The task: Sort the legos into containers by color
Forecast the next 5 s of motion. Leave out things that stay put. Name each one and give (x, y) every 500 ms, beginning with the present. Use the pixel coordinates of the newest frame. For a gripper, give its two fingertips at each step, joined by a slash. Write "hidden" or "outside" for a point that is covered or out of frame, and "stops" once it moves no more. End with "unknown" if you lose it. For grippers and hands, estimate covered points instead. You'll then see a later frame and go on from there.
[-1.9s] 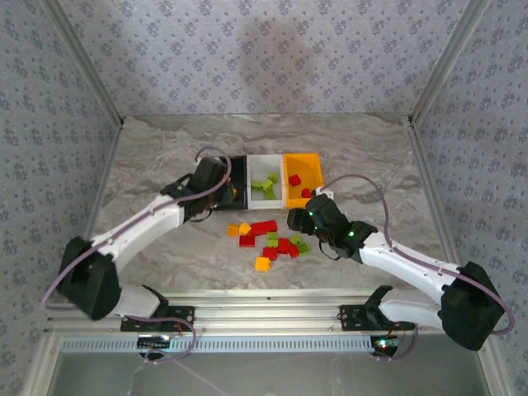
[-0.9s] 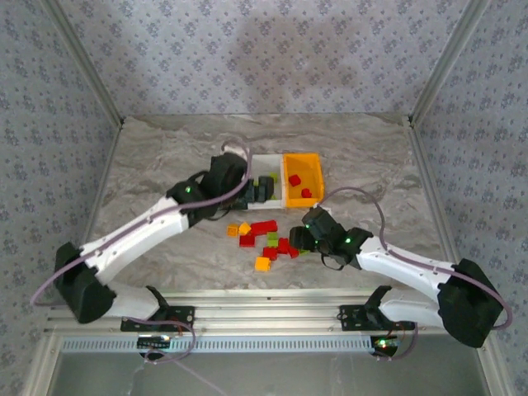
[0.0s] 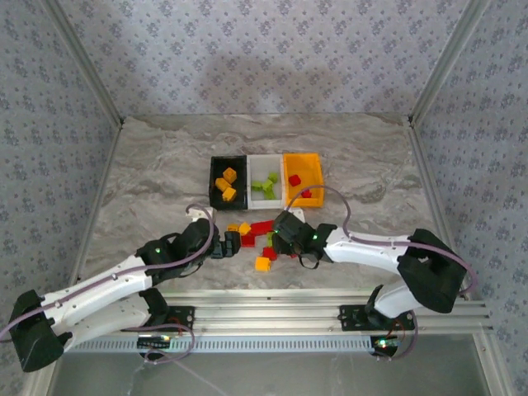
small red lego brick: (294, 253) (298, 256) (302, 259) (304, 261) (305, 261) (305, 260) (305, 260) hidden hidden (298, 191) (298, 191)
robot's left gripper: (206, 233)/(235, 232) (200, 235)/(229, 233) (198, 235)/(227, 232) (196, 237)/(224, 233) (195, 236)/(224, 232) (196, 236)/(224, 232) (195, 237)/(223, 233) (195, 238)/(223, 234) (195, 239)/(222, 235) (196, 240)/(223, 236) (199, 240)/(226, 235)
robot's right gripper: (275, 236)/(291, 236) (283, 236)/(296, 236) (291, 233)/(309, 233) (291, 242)/(307, 243) (292, 239)/(302, 239) (286, 212)/(304, 214) (289, 244)/(309, 245) (294, 253)/(303, 253) (294, 189)/(303, 191) (292, 166)/(311, 171) (305, 214)/(325, 220)

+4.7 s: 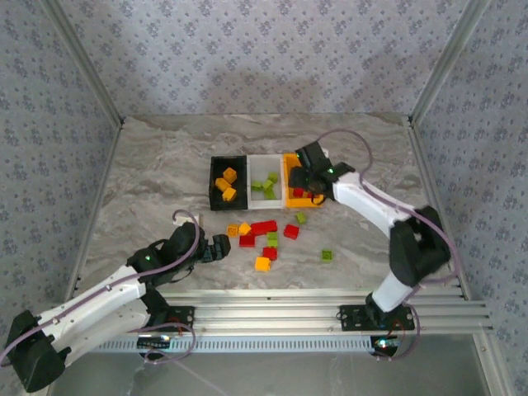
green lego brick: (327, 256) hidden hidden hidden hidden (269, 181) stops
robot's left gripper: (197, 241)/(224, 236) (200, 241)/(227, 236) (201, 243)/(227, 238) (202, 243)/(228, 239) (206, 246)/(232, 243) (236, 251)/(262, 258) (251, 254)/(272, 263) (253, 254)/(264, 258) (220, 196)/(232, 196) (223, 175)/(235, 173) (222, 166)/(250, 161)
robot's right gripper: (296, 172)/(316, 178) (310, 241)/(332, 246) (318, 249)/(330, 253) (295, 211)/(304, 212) (264, 167)/(276, 169) (270, 164)/(291, 167) (296, 188)/(317, 191) (300, 194)/(321, 198) (300, 200)/(321, 204) (303, 200)/(324, 205) (301, 212)/(322, 218)

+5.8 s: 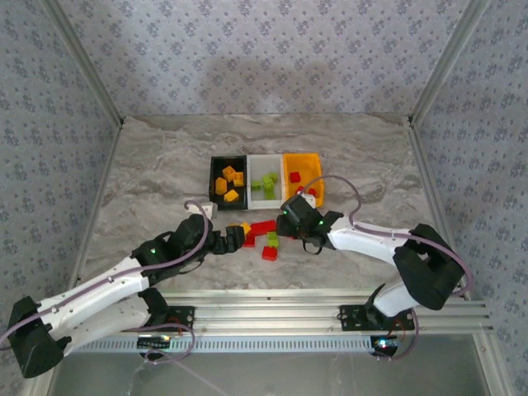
square red lego brick: (291, 232) hidden hidden hidden (306, 181) (306, 180) (306, 180) (306, 180) hidden hidden hidden
rectangular red lego brick: (247, 241) (247, 241) (247, 241) (247, 241) (247, 241) (247, 241) (247, 241) (247, 241) (247, 241) (249, 244) (254, 249)
robot's left gripper: (213, 228)/(240, 227) (210, 237)/(237, 235) (210, 237)/(237, 235) (212, 238)/(240, 237) (212, 238)/(240, 237) (212, 237)/(239, 236) (209, 240)/(237, 238) (207, 239)/(235, 237) (204, 241)/(231, 239) (203, 242)/(231, 241) (214, 232)/(236, 230)
robot's right gripper: (281, 219)/(302, 223) (287, 223)/(300, 226) (288, 200)/(301, 202) (300, 167)/(312, 171) (299, 168)/(318, 176) (294, 216)/(313, 218) (296, 212)/(303, 212) (281, 201)/(288, 201) (259, 178)/(267, 178) (253, 174)/(272, 174) (270, 199)/(290, 199)

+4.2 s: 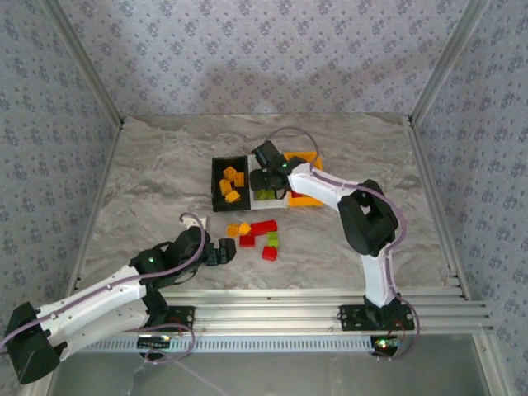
yellow lego brick: (233, 230) hidden hidden hidden hidden hidden hidden hidden hidden (238, 188) (238, 188)
rectangular red lego brick: (247, 241) (251, 246) (256, 251) (259, 256) stops
robot's left gripper: (203, 241)/(231, 239) (207, 241)/(232, 241) (222, 229)/(240, 229) (217, 226)/(233, 226) (218, 223)/(235, 224) (221, 217)/(230, 217) (216, 197)/(225, 196) (218, 177)/(237, 173) (211, 180)/(239, 176) (200, 234)/(225, 228) (197, 236)/(223, 230)
robot's right gripper: (255, 175)/(272, 175) (253, 182)/(273, 181) (275, 198)/(295, 199) (276, 198)/(296, 198) (276, 198)/(296, 199) (277, 199)/(297, 200) (284, 200)/(303, 202) (287, 205)/(307, 207) (267, 229)/(288, 229) (262, 246)/(281, 245) (273, 248)/(286, 248)

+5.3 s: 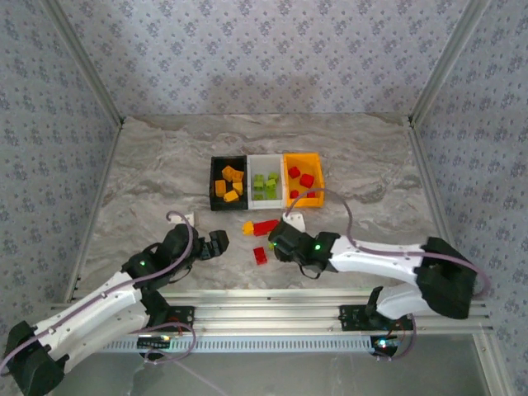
rectangular red lego brick: (260, 256) (260, 256) (260, 256) (260, 256) hidden hidden hidden (304, 191) stops
robot's left gripper: (196, 237)/(222, 231) (196, 238)/(223, 232) (201, 241)/(227, 237) (238, 248)/(264, 254) (249, 245)/(265, 250) (248, 245)/(257, 248) (283, 176)/(291, 178) (295, 168)/(312, 171) (257, 174)/(285, 177) (221, 219)/(249, 219) (212, 227)/(241, 225)
robot's right gripper: (277, 239)/(288, 239) (299, 167)/(309, 171) (291, 158)/(310, 163) (295, 195)/(315, 200) (303, 195)/(324, 201) (306, 197)/(326, 203) (309, 218)/(329, 225) (303, 223)/(324, 229) (273, 230)/(294, 231) (266, 239)/(280, 238) (267, 228)/(276, 228)

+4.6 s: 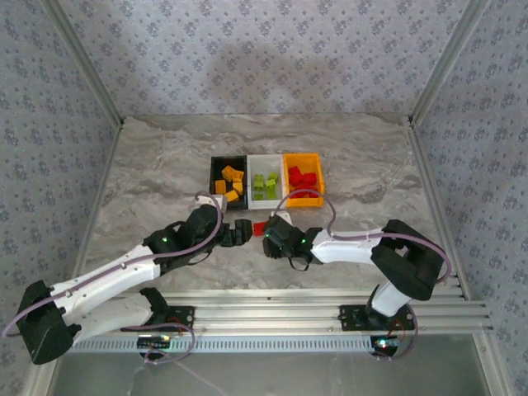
yellow lego brick: hidden hidden (248, 228) hidden hidden hidden hidden hidden hidden (230, 187) (230, 187)
robot's left gripper: (220, 221)/(248, 220) (211, 228)/(239, 226) (207, 234)/(235, 231) (222, 229)/(244, 229) (237, 221)/(250, 221) (220, 226)/(240, 225) (224, 231)/(239, 232) (227, 229)/(235, 230) (227, 185)/(235, 184) (219, 172)/(239, 171) (222, 196)/(251, 197)
robot's right gripper: (266, 240)/(276, 239) (274, 218)/(282, 218) (301, 167)/(310, 170) (286, 169)/(306, 173) (293, 189)/(312, 193) (293, 191)/(312, 195) (297, 193)/(316, 198) (299, 196)/(318, 201) (298, 201)/(317, 206) (288, 220)/(308, 222) (265, 235)/(286, 234)

